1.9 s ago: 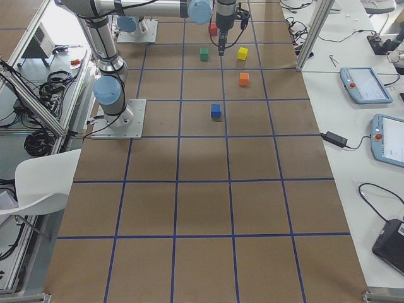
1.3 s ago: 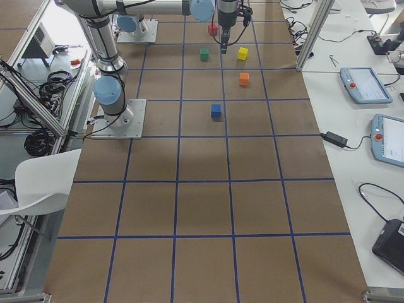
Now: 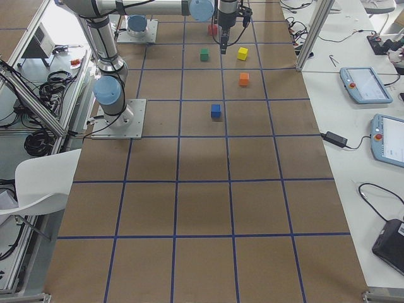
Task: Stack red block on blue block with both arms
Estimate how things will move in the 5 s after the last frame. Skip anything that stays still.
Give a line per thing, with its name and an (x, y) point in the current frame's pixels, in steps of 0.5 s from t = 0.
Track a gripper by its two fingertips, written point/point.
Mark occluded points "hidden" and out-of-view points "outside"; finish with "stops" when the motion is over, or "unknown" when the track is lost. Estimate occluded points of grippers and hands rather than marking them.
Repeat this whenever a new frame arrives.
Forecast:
red block: (213, 30) (213, 30) hidden hidden hidden hidden (215, 65) (214, 72) stops
robot's left gripper: (210, 16)/(214, 23) (212, 24)/(216, 30) (211, 25)/(215, 31) (217, 23)/(218, 28) (224, 23)/(225, 28) (217, 47)/(219, 52) (214, 63)/(216, 69) (212, 66)/(214, 73) (218, 46)/(220, 55) (223, 14)/(226, 22) outside/(222, 6)
robot's right gripper: (226, 41)/(223, 54) (225, 41)/(223, 54) (225, 41)/(223, 54) (225, 41)/(223, 54) (225, 42)/(223, 54) (226, 43)/(223, 55) (225, 43)/(223, 56) (225, 43)/(223, 56) (224, 44)/(221, 56) (213, 48)/(210, 60) (211, 52)/(209, 63)

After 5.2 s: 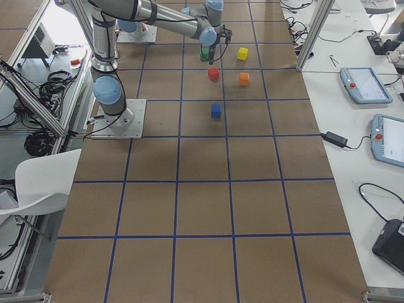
red block: (213, 74) (213, 74) (213, 74) (213, 74) (215, 76) (218, 78) (219, 86) (221, 97) (220, 101) (219, 103) (218, 104)
robot's right gripper: (212, 53)/(211, 64) (212, 58)/(214, 68) (211, 62)/(215, 72) (209, 66)/(213, 76) (211, 70)/(214, 76) (215, 71)/(216, 78) (219, 82)/(218, 90) (221, 93)/(220, 100) (218, 97)/(217, 104) stops

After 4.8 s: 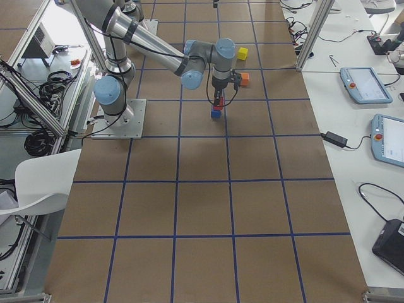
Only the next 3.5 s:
robot's left gripper: (212, 1)/(215, 8) (212, 1)/(215, 8) (212, 0)/(215, 8) outside/(215, 7) outside/(215, 5) outside/(217, 2) outside/(221, 2) outside/(221, 4)
robot's right gripper: (217, 98)/(216, 106) (217, 98)/(216, 106) (218, 97)/(218, 107) (227, 77)/(226, 89) (223, 51)/(222, 63) (218, 50)/(217, 62) stops

